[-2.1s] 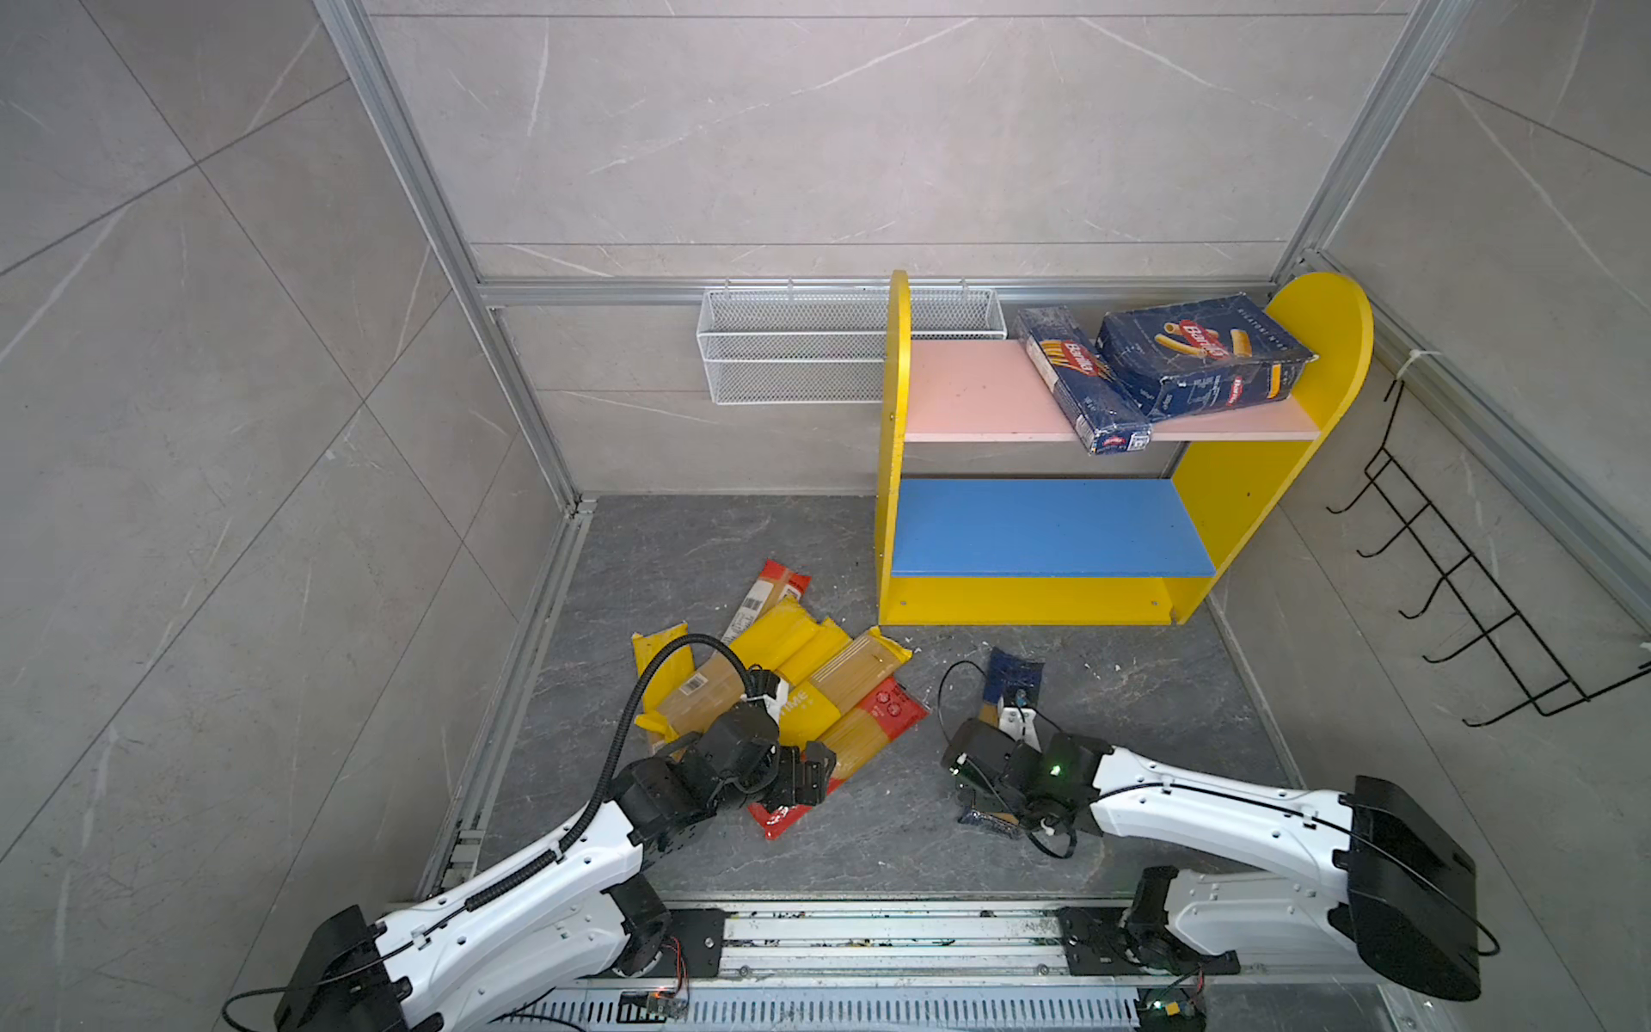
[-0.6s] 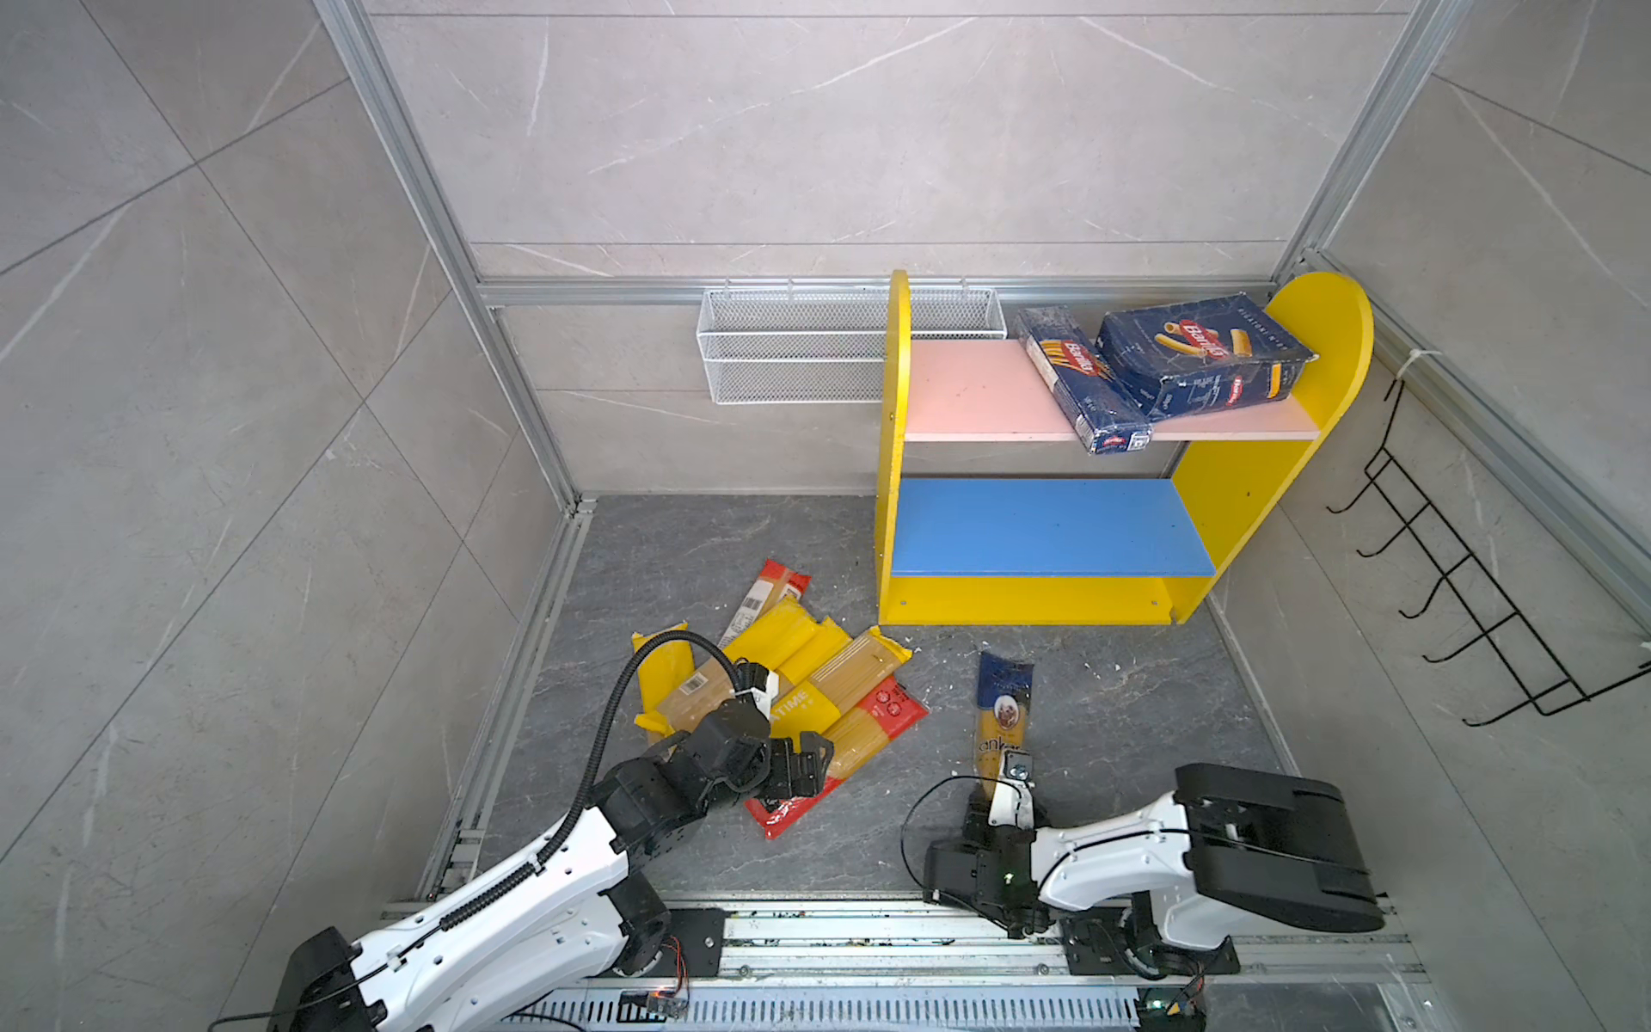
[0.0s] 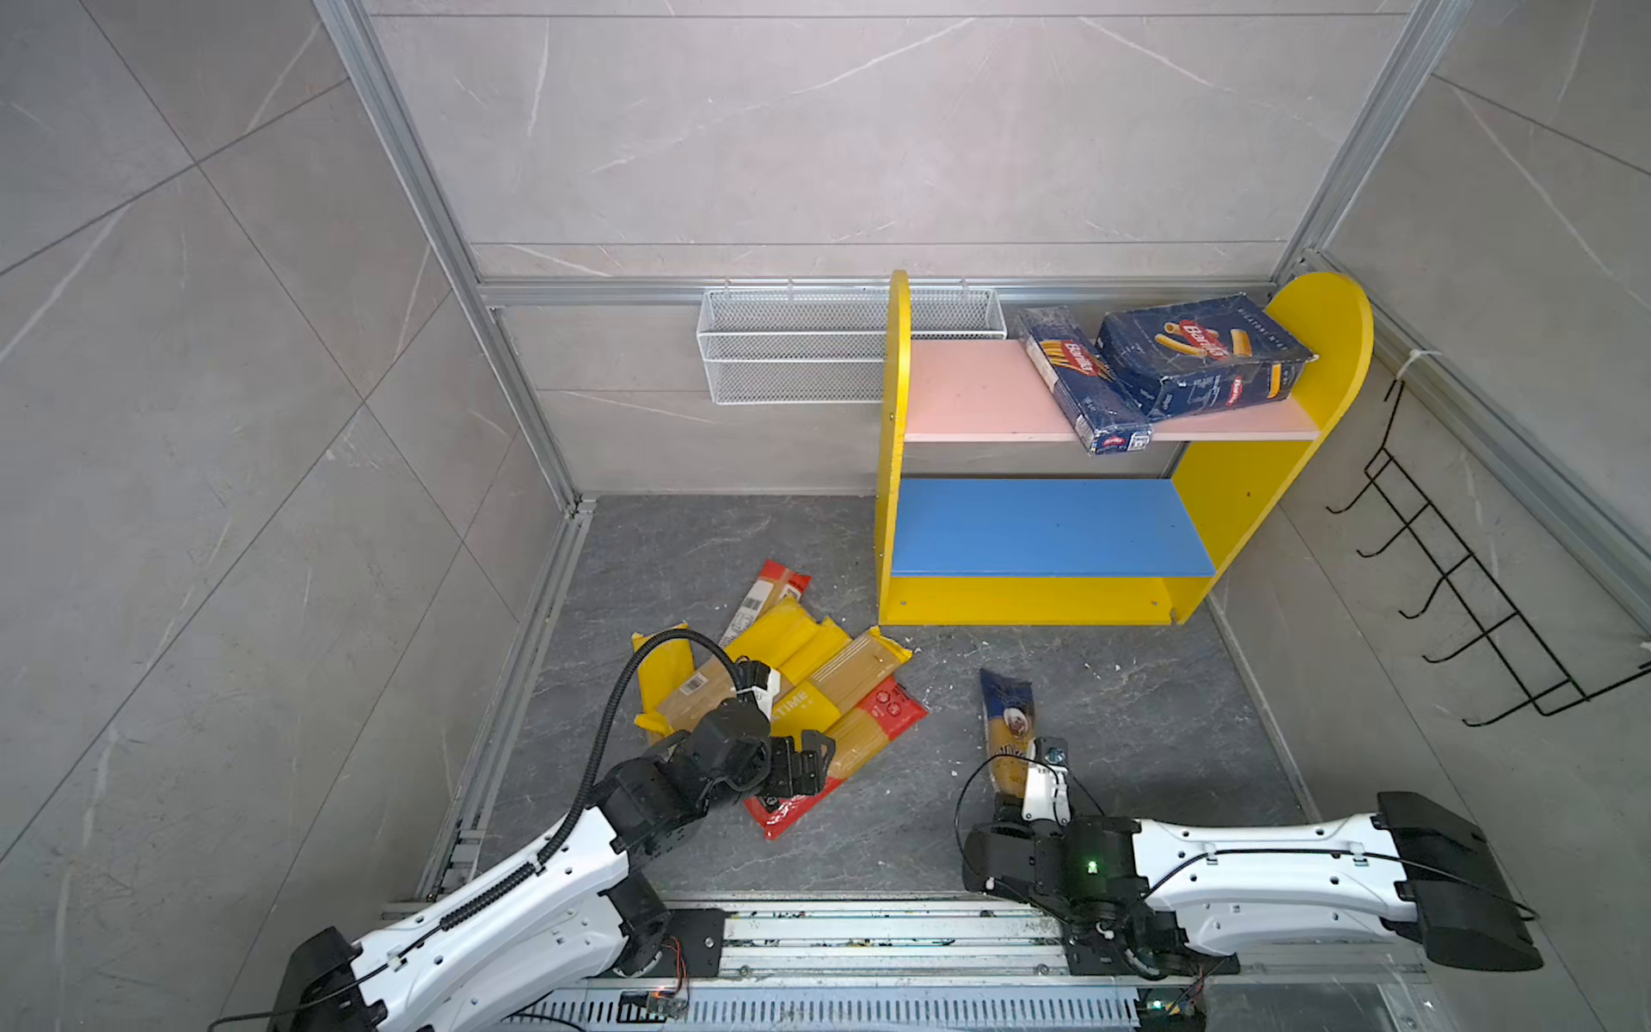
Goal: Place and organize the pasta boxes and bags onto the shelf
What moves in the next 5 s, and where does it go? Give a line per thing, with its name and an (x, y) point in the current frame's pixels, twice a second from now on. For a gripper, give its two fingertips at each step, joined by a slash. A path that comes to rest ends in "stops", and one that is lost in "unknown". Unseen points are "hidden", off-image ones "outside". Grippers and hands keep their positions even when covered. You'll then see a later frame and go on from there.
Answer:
blue and yellow spaghetti bag: (1011, 751) (1011, 730) (1011, 709) (1036, 666) (1063, 619) (1071, 522) (1086, 421) (1064, 382) (1027, 364) (1006, 372) (1008, 384)
left gripper: (836, 774)/(836, 740) (847, 759)/(849, 725) (859, 743)/(862, 709) (874, 724)/(877, 692) (890, 699)/(893, 671) (886, 682)/(888, 654) (872, 666)/(875, 640) (863, 663)/(866, 637) (855, 663)/(858, 637) stops
right gripper: (996, 805)/(1037, 805) (1003, 783)/(1045, 780) (1011, 761)/(1053, 756) (1041, 730)/(1087, 718) (1078, 697)/(1130, 681) (1080, 611)/(1143, 604) (1077, 511)/(1141, 506) (1053, 446)/(1106, 440) (1021, 397)/(1060, 390) (1003, 403)/(1042, 395) (997, 398)/(1044, 395)

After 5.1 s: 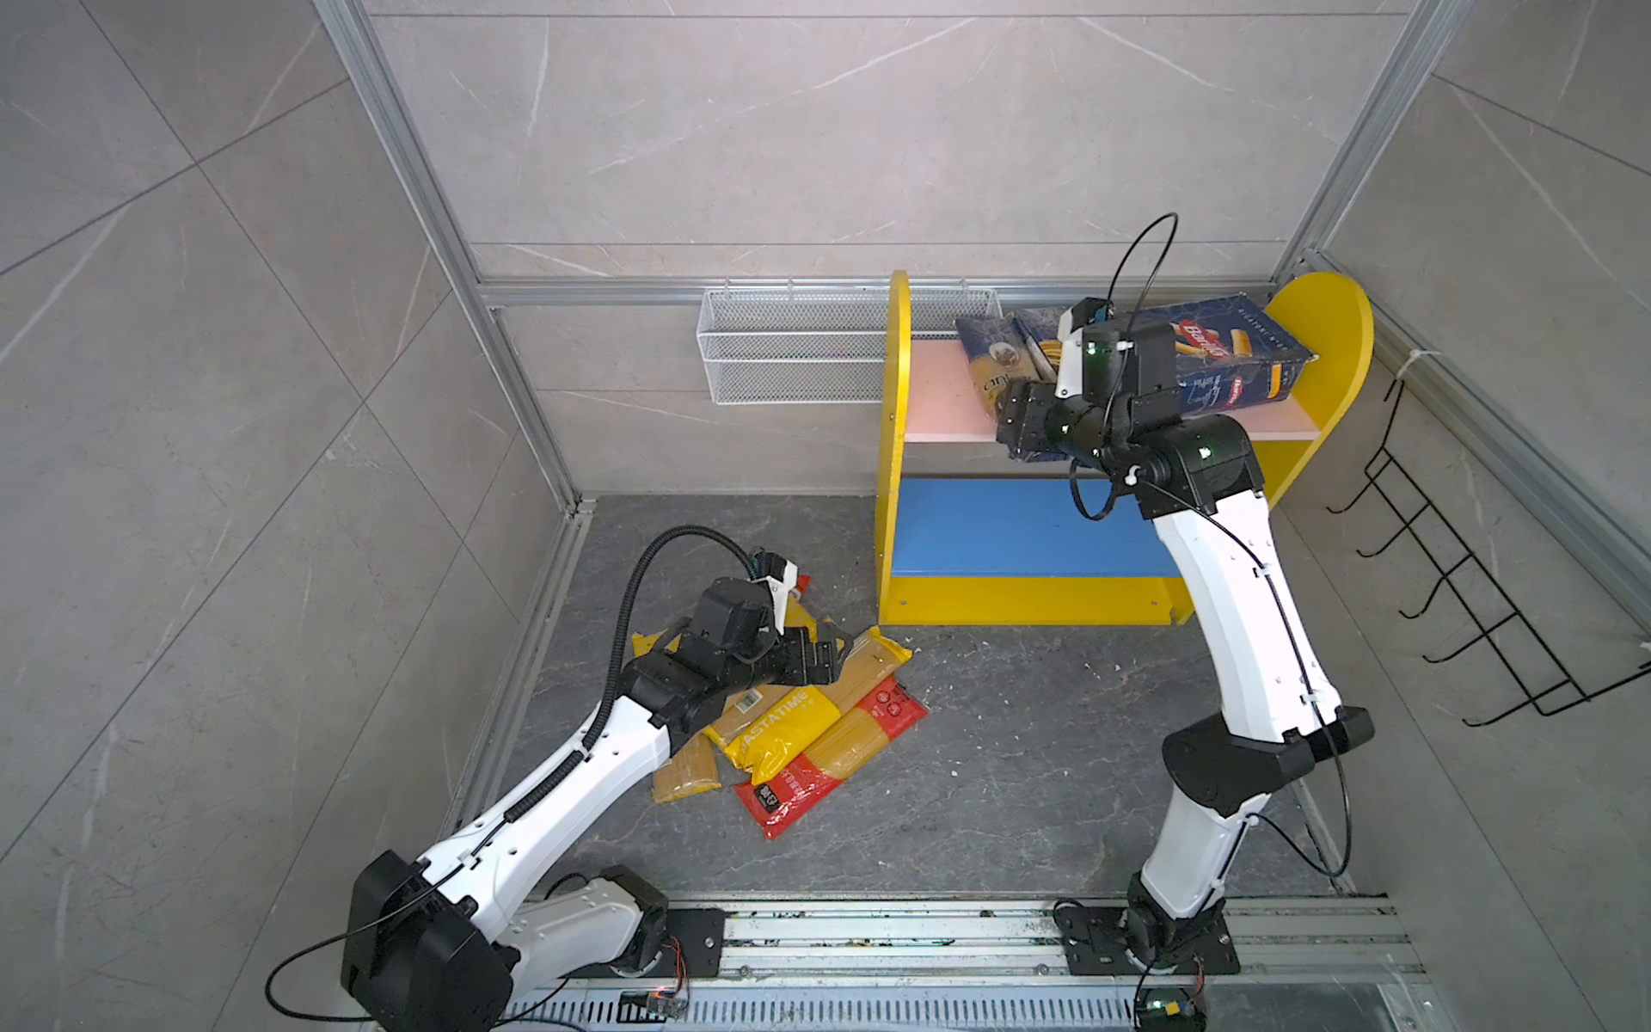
red spaghetti bag: (831, 759) (831, 759) (831, 759) (831, 759) (855, 769) (898, 787) (917, 795) (926, 791) (956, 773) (1004, 744) (1014, 730)
yellow spaghetti bag: (815, 704) (815, 704) (815, 704) (820, 703) (854, 696) (915, 693) (943, 694) stops
left gripper: (846, 666)/(849, 640) (836, 681)/(838, 650) (806, 731)/(805, 700) (795, 752)/(789, 721) (836, 766)/(830, 736) (900, 768)/(895, 741) (886, 805)/(882, 774) (862, 851)/(860, 816) (900, 856)/(902, 823) (945, 848)/(959, 817) (878, 811)/(890, 776)
right gripper: (996, 397)/(1045, 395) (996, 395)/(1047, 392) (957, 564)/(994, 567) (935, 657)/(965, 664) (939, 684)/(967, 694) (975, 713)/(1002, 723) (993, 739)/(1019, 749) (994, 748)/(1019, 758) (1008, 753)/(1033, 764) (1032, 777)/(1056, 789) (977, 788)/(1021, 801)

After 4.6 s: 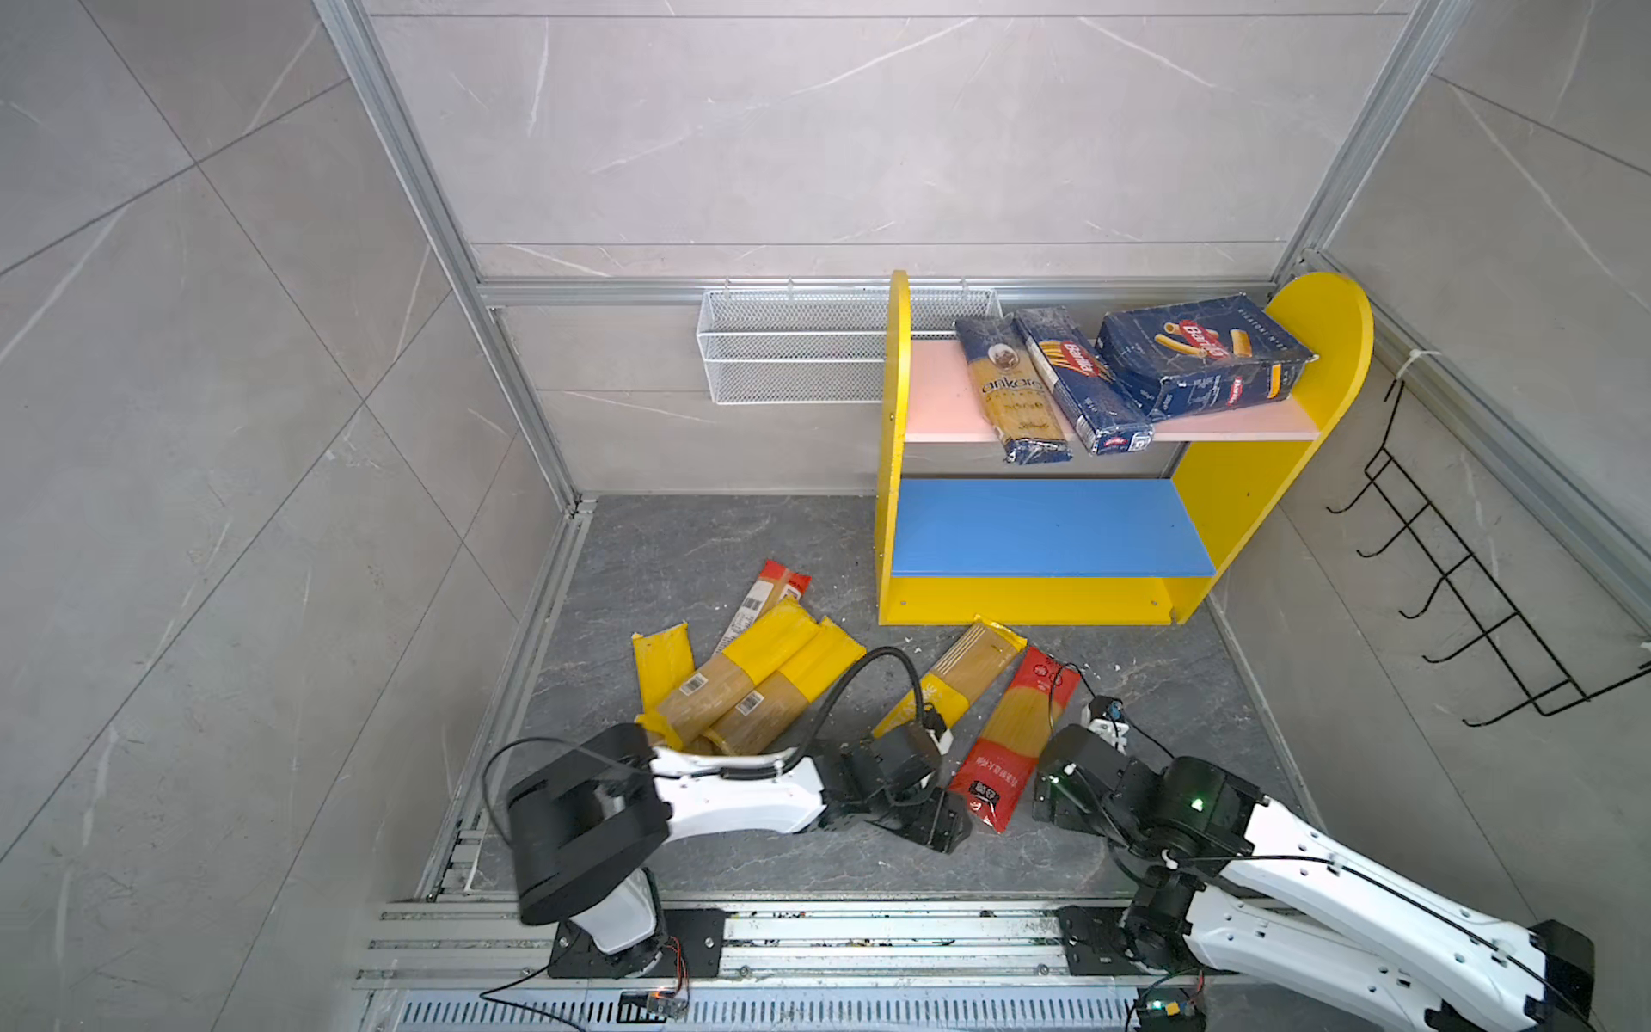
red spaghetti bag: (1014, 738) (1014, 728) (1020, 726) (1026, 724) (1030, 721) (1031, 720) (1031, 716) (1033, 709) (1031, 716) (1024, 727) (1009, 733)
left gripper: (954, 846)/(970, 815) (859, 802)/(869, 766) (844, 809)/(854, 773) (829, 816)/(838, 780) (819, 818)/(827, 782) (814, 817)/(821, 780) (811, 819)/(817, 782) (815, 817)/(820, 781) (810, 815)/(816, 778) (807, 813)/(815, 775) (831, 805)/(838, 769)
right gripper: (1037, 782)/(1060, 795) (962, 789)/(1011, 802) (967, 790)/(1019, 801) (972, 791)/(1027, 800) (976, 786)/(1034, 794) (977, 776)/(1036, 784) (977, 767)/(1036, 778) (984, 759)/(1038, 771) (990, 769)/(1041, 778) stops

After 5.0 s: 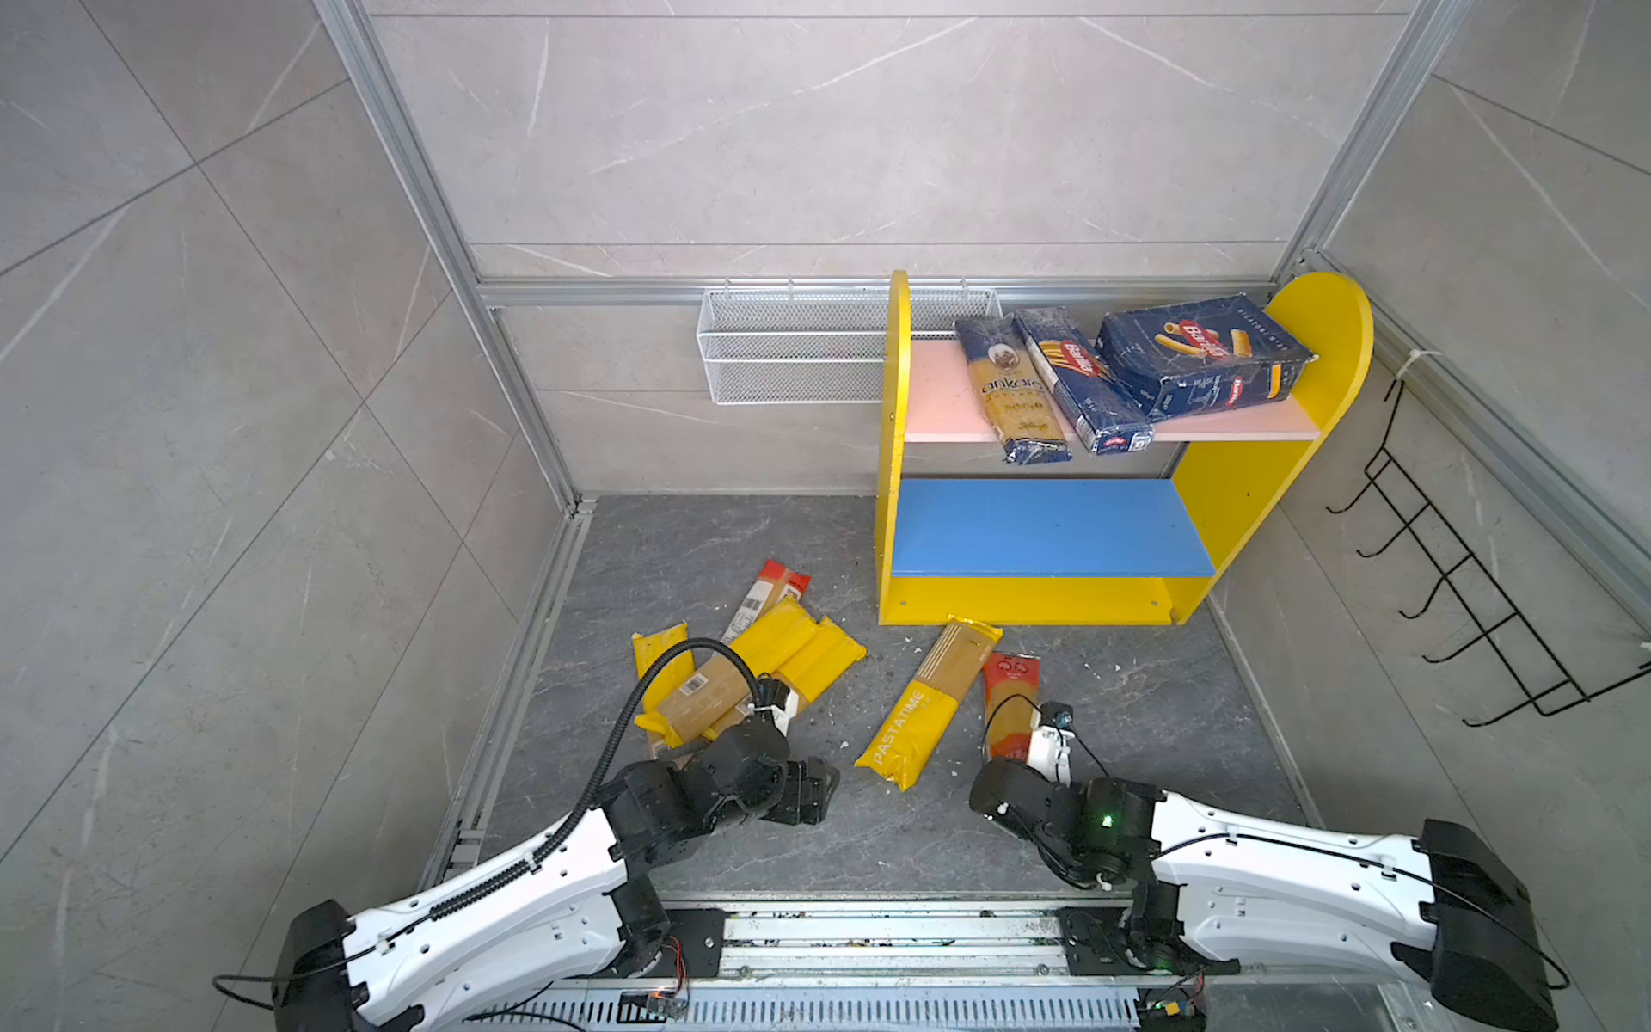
red spaghetti bag: (1009, 733) (1002, 724) (1001, 722) (1003, 719) (1005, 711) (1008, 716) (1007, 717) (1003, 709) (1000, 700) (1007, 677) (1030, 620)
left gripper: (831, 805)/(838, 769) (840, 803)/(848, 769) (841, 802)/(849, 769) (841, 802)/(849, 769) (839, 802)/(847, 769) (832, 804)/(840, 769) (830, 801)/(837, 765) (832, 795)/(840, 759) (835, 789)/(842, 753) (833, 768)/(840, 734) (834, 736)/(840, 703)
right gripper: (983, 779)/(1037, 784) (965, 775)/(1028, 782) (957, 779)/(1027, 784) (953, 764)/(1029, 775) (967, 754)/(1023, 764) (984, 763)/(1025, 768) (993, 771)/(1034, 771) (1000, 770)/(1042, 767) (1008, 769)/(1049, 763) (1018, 752)/(1065, 747) (1036, 698)/(1099, 703)

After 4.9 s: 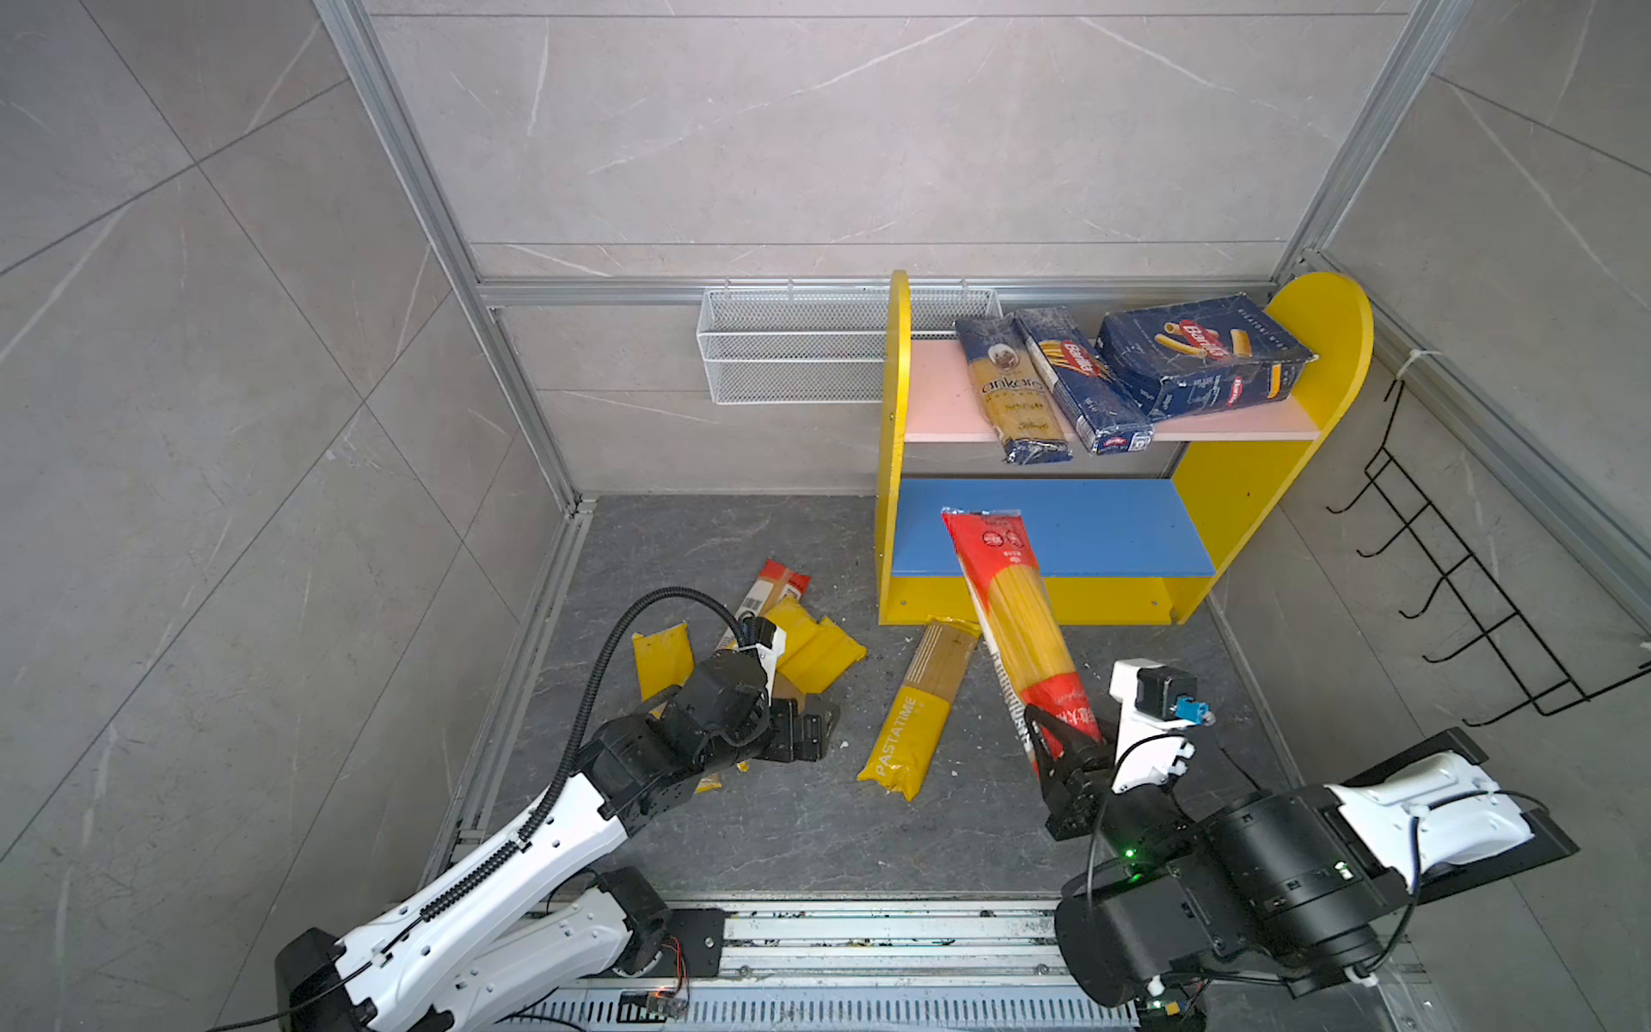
red spaghetti bag: (1024, 642) (1053, 532) (1013, 419) (975, 343) (964, 335) (943, 345) (939, 377) (939, 399) stops
left gripper: (833, 740)/(838, 707) (839, 718)/(845, 687) (827, 701)/(831, 668) (813, 687)/(816, 655) stops
right gripper: (1032, 717)/(1094, 722) (1052, 619)/(1118, 625) (1014, 501)/(1067, 499) (973, 407)/(1012, 400) (954, 381)/(991, 376) (936, 386)/(972, 381) (917, 393)/(962, 390) (911, 386)/(966, 388) (921, 417)/(969, 418) (933, 450)/(973, 452) (927, 461)/(968, 461)

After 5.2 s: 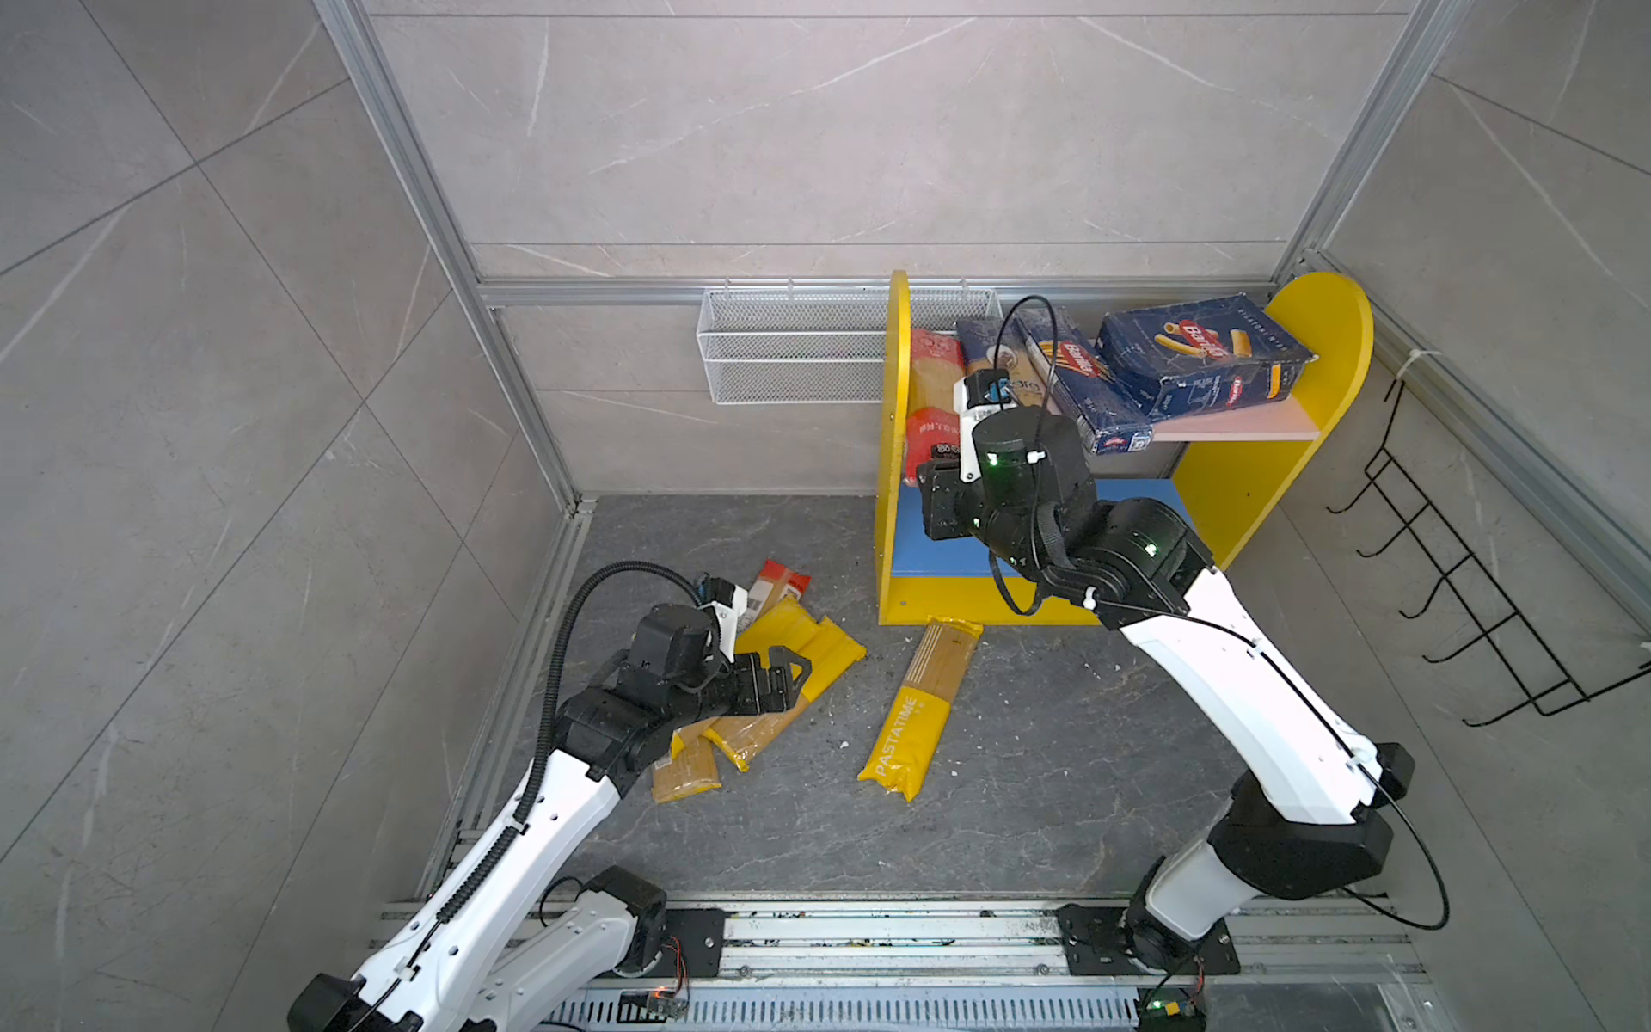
left gripper: (805, 689)/(810, 658) (802, 684)/(805, 653) (800, 686)/(803, 655) (786, 723)/(788, 687) (783, 743)/(781, 709) (788, 753)/(785, 719) (791, 759)/(789, 726) (795, 766)/(792, 733) (797, 766)/(795, 733) (800, 777)/(800, 743) (807, 786)/(809, 752)
right gripper: (921, 467)/(960, 462) (926, 436)/(965, 433) (910, 470)/(962, 473) (948, 599)/(989, 605) (916, 676)/(954, 690) (895, 716)/(940, 729) (892, 729)/(942, 742) (890, 743)/(944, 756) (911, 738)/(962, 748) (890, 751)/(952, 761) (894, 758)/(952, 765)

